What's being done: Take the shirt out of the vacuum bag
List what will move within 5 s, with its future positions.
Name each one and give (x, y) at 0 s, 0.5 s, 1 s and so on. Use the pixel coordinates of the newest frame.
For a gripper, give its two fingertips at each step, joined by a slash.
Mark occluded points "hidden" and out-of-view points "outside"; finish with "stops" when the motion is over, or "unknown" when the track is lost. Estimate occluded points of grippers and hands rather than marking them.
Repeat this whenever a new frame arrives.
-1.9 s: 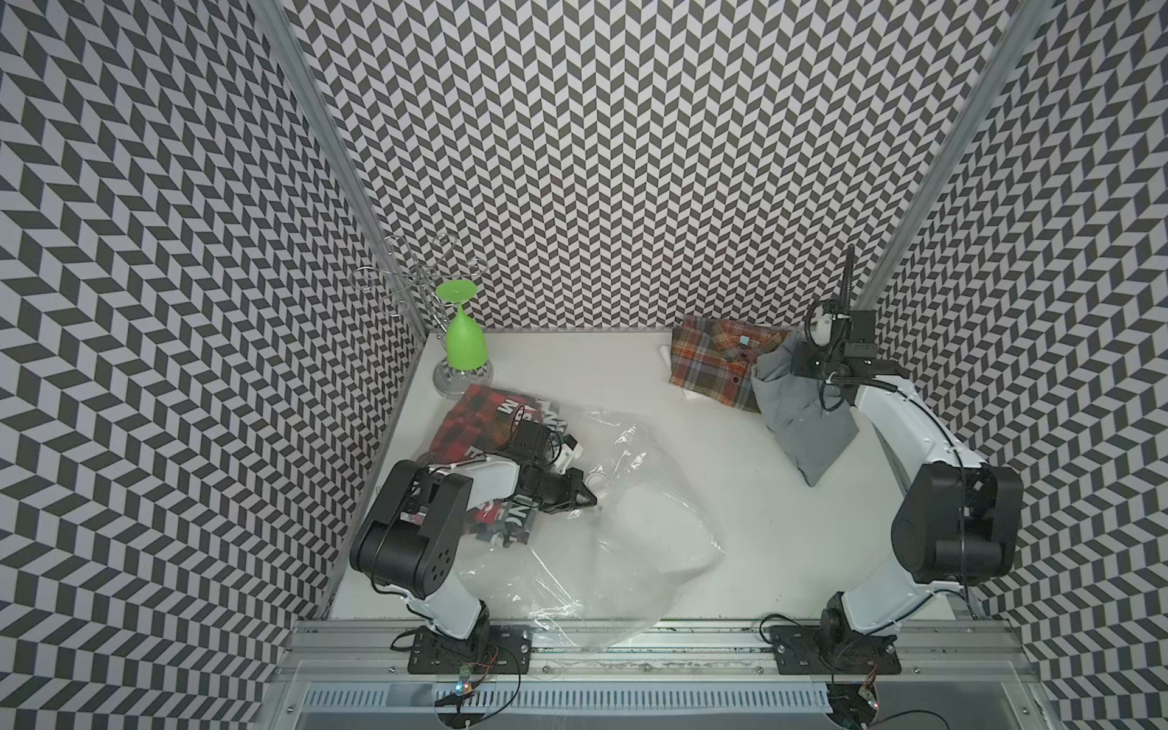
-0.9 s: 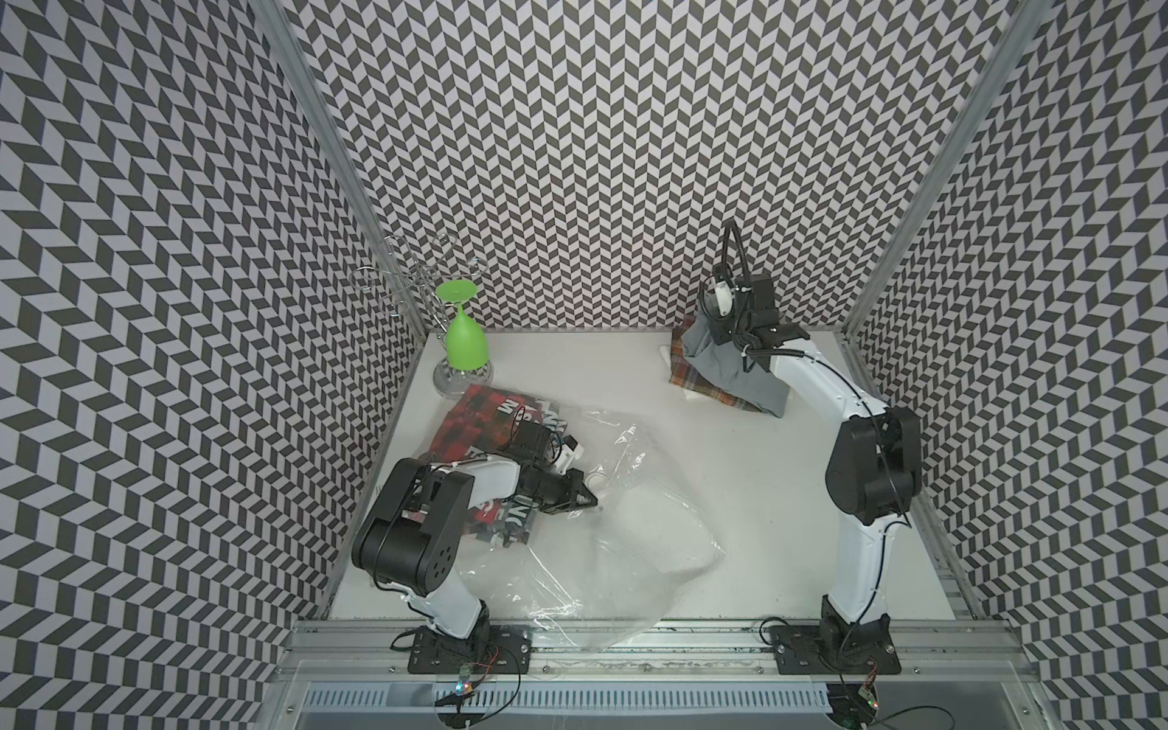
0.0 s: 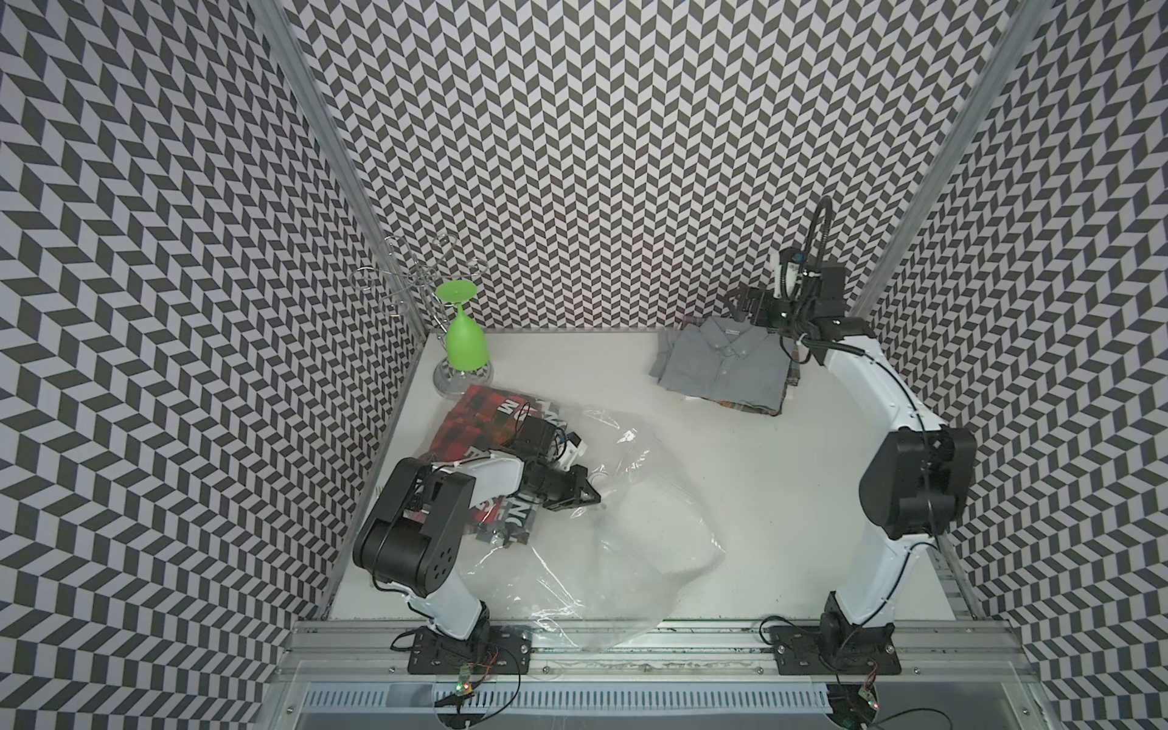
clear plastic vacuum bag: (557, 511) (567, 500) (572, 494) (581, 490) (591, 489) (597, 491) (591, 498) stops
gray and white plaid shirt: (502, 469) (504, 465) (507, 465) (511, 465) (516, 465) stops
left gripper: (600, 496)/(599, 502) (635, 459)/(634, 463) (665, 442)/(665, 447) (690, 428)/(690, 433) (708, 422)/(708, 425) (718, 414)/(718, 418) (649, 386)/(649, 392) (478, 366)/(479, 373) (443, 396)/(449, 405) (444, 406)/(452, 422) (455, 411)/(463, 423)
right gripper: (734, 292)/(728, 310) (707, 402)/(707, 407) (696, 456)/(696, 461) (680, 472)/(680, 477) (670, 465)/(670, 471) (683, 475)/(683, 480) (685, 490)/(685, 495) stops

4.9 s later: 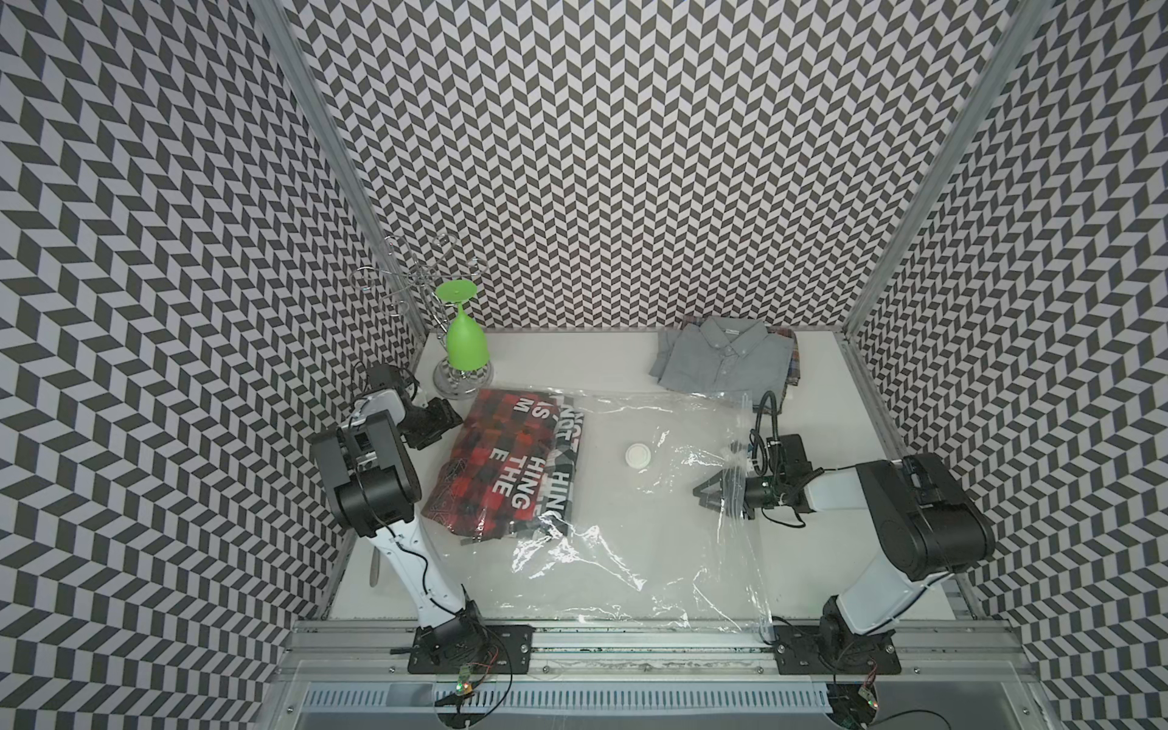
clear plastic vacuum bag: (589, 504) (589, 504) (589, 504) (593, 507) (593, 506) (593, 496) (591, 484) (599, 474) (604, 467) (611, 460) (615, 455)
red and black plaid shirt: (495, 464) (495, 464) (495, 464) (500, 474) (515, 474) (538, 474) (564, 469) (583, 473) (599, 476) (617, 476) (625, 475)
gray and white plaid shirt: (526, 465) (526, 465) (526, 465) (531, 474) (548, 480) (569, 482) (588, 482) (606, 486) (621, 487) (637, 487) (645, 487)
left gripper: (454, 409)/(464, 422) (456, 418)/(462, 427) (456, 429)/(458, 434) (460, 431)/(462, 436) (478, 411)/(480, 416) (507, 387)/(507, 392) (527, 350)/(527, 356) (530, 329)/(530, 334) (543, 311)/(543, 317) (564, 292)/(564, 297) (579, 282)/(579, 287)
right gripper: (694, 489)/(694, 495) (694, 489)/(694, 495) (692, 489)/(692, 495) (694, 491)/(694, 496) (690, 487)/(690, 493) (684, 471)/(684, 476) (684, 467)/(684, 473) (697, 461)/(697, 467) (704, 456)/(704, 462) stops

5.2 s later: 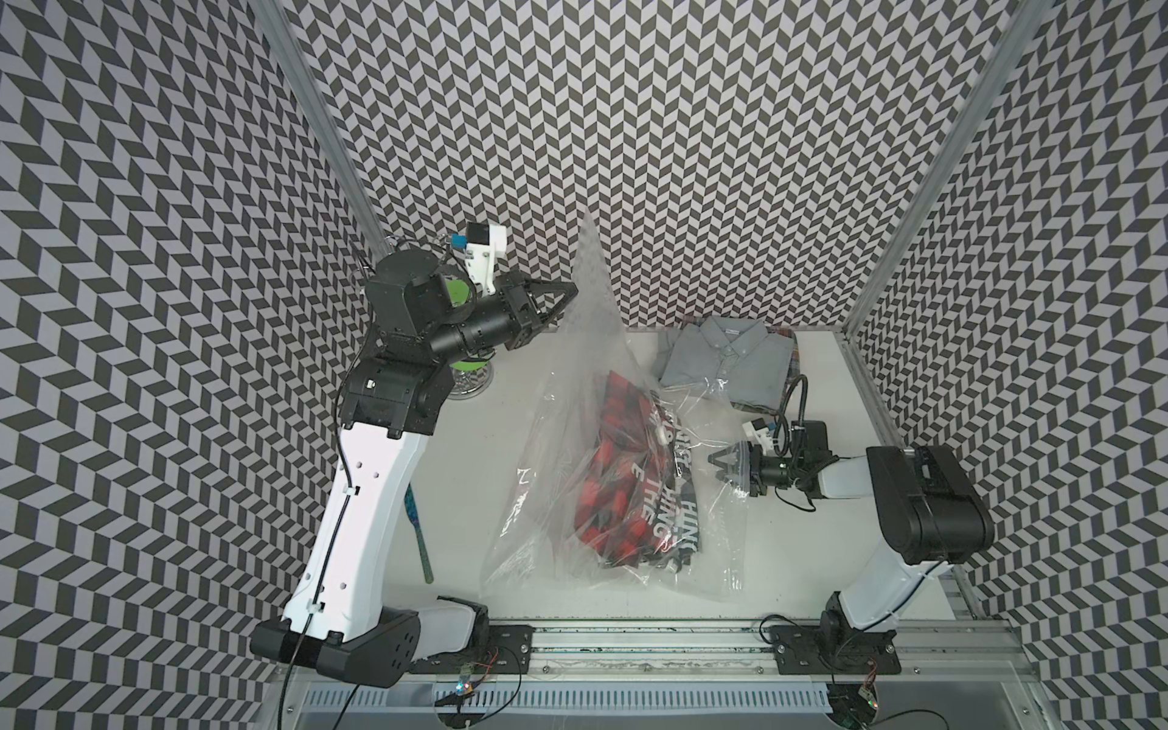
clear plastic vacuum bag: (613, 454) (599, 467) (585, 479) (578, 481) (572, 480) (571, 484) (571, 488) (571, 489) (570, 490) (567, 492) (562, 496)
red and black plaid shirt: (624, 474) (615, 479) (606, 484) (604, 485) stops
left gripper: (577, 285)/(577, 290) (549, 348)/(549, 353) (522, 411)/(522, 416) (516, 417)/(516, 422) (510, 407)/(510, 413) (527, 442)/(528, 448) (549, 481)/(550, 488) (554, 493)/(556, 499) stops
right gripper: (708, 456)/(708, 462) (710, 458)/(710, 463) (711, 460)/(711, 465) (712, 452)/(712, 458) (712, 450)/(712, 455) (695, 449)/(695, 454) (676, 446)/(676, 452) (663, 438)/(664, 446) (657, 424)/(663, 443) (651, 422)/(658, 444) (646, 422)/(655, 445)

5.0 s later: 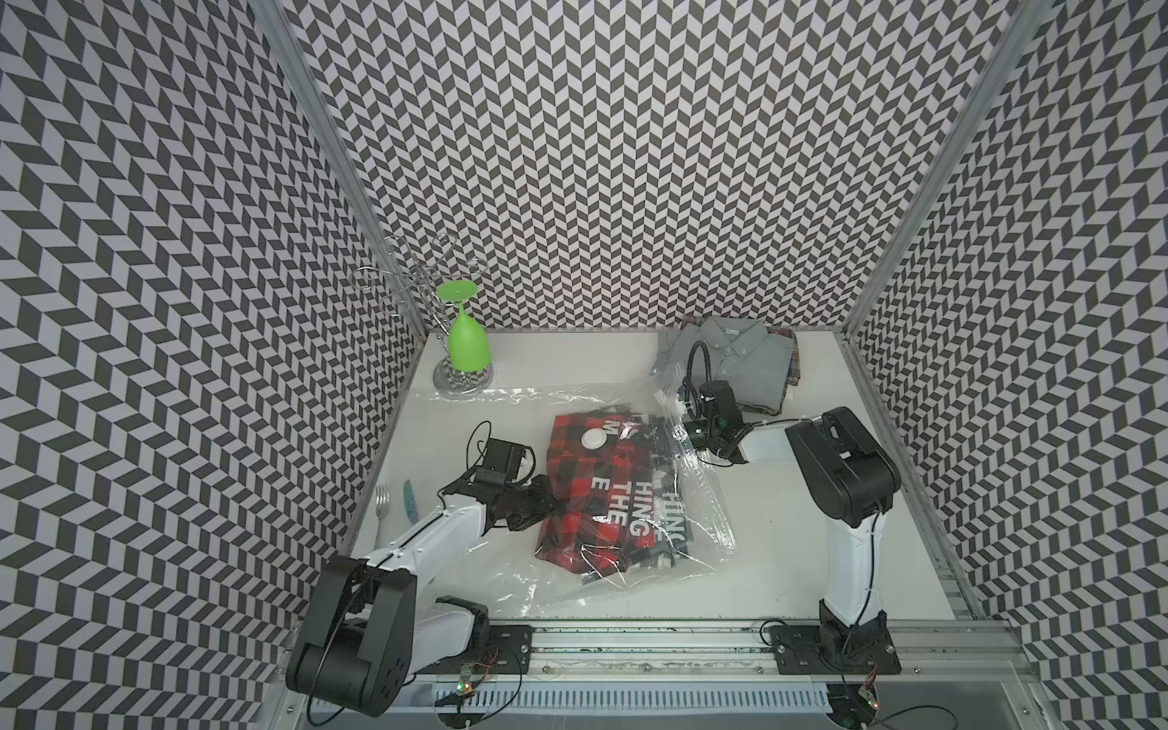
clear plastic vacuum bag: (562, 496) (562, 496) (560, 496) (560, 496) (563, 497) (571, 498) (579, 496) (582, 491) stops
red and black plaid shirt: (599, 493) (599, 493) (599, 493) (599, 496) (603, 499) (615, 502) (633, 498) (650, 485) (660, 480) (667, 480) (676, 477)
gray and white plaid shirt: (631, 489) (631, 489) (630, 490) (630, 493) (635, 498) (648, 504) (664, 500) (681, 490) (689, 487) stops
left gripper: (557, 500)/(558, 506) (558, 500)/(560, 506) (561, 501)/(563, 507) (563, 487)/(564, 492) (558, 472)/(558, 478) (544, 485)/(544, 491) (544, 474)/(544, 480) stops
right gripper: (646, 422)/(655, 445) (644, 422)/(653, 445) (638, 426)/(645, 441) (641, 429)/(644, 435) (647, 431)/(648, 436) (657, 436)/(659, 442) (679, 431)/(681, 436) (697, 422)/(697, 427) (709, 418)/(709, 423) (720, 425)/(720, 431) (727, 428)/(727, 433)

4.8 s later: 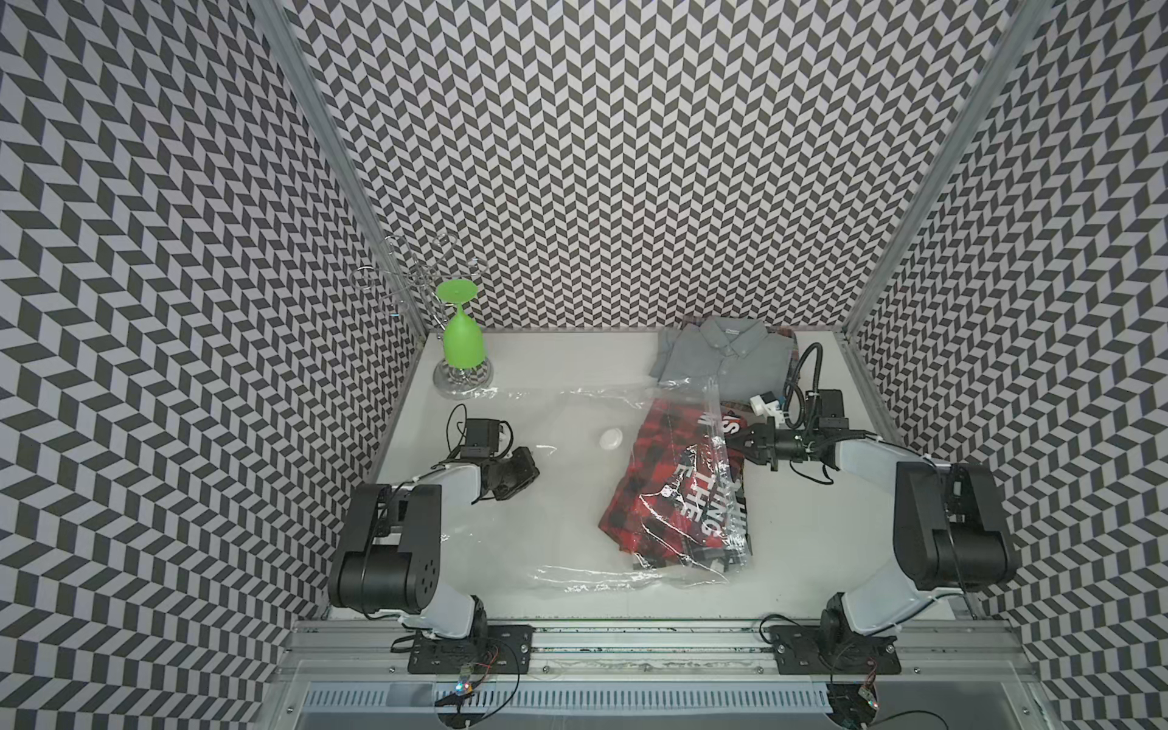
right gripper: (726, 436)/(726, 442) (727, 417)/(727, 422) (716, 407)/(716, 413) (708, 405)/(708, 411) (712, 408)/(711, 418) (715, 403)/(712, 423) (715, 402)/(712, 422) (715, 400)/(710, 423) (714, 397)/(707, 426) (718, 399)/(712, 429) (722, 401)/(719, 429)

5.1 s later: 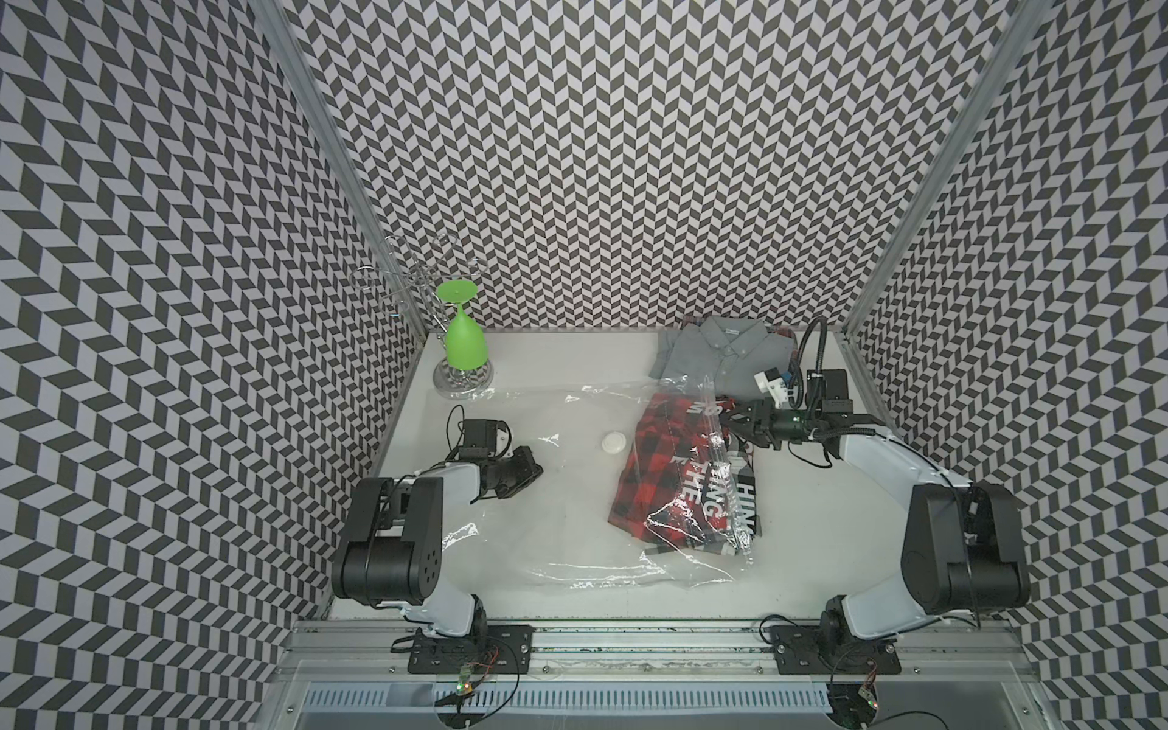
red and black plaid shirt: (670, 473) (670, 473) (677, 461) (697, 434) (737, 379) (755, 362) (750, 364) (746, 366) (727, 368) (708, 369) (708, 369)
right gripper: (723, 401)/(721, 429) (718, 400)/(716, 427) (715, 389)/(715, 402) (715, 364)/(715, 369) (731, 333)/(731, 338) (768, 312)/(767, 318) (736, 314)/(736, 320) (705, 315)/(704, 323) (709, 320)/(707, 335) (726, 329)/(724, 352) (781, 359)/(776, 380)

